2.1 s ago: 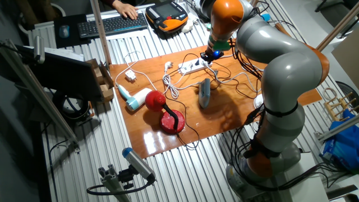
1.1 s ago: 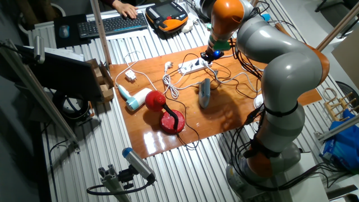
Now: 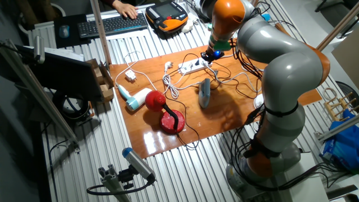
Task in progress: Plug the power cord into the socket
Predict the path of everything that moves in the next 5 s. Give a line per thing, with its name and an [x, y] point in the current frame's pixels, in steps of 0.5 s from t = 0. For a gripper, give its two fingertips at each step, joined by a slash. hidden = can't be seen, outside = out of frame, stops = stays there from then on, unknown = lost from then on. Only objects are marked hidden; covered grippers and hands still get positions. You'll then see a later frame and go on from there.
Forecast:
gripper: [208, 63]/[208, 63] [207, 65]/[207, 65] [207, 67]/[207, 67] [206, 71]/[206, 71] stops

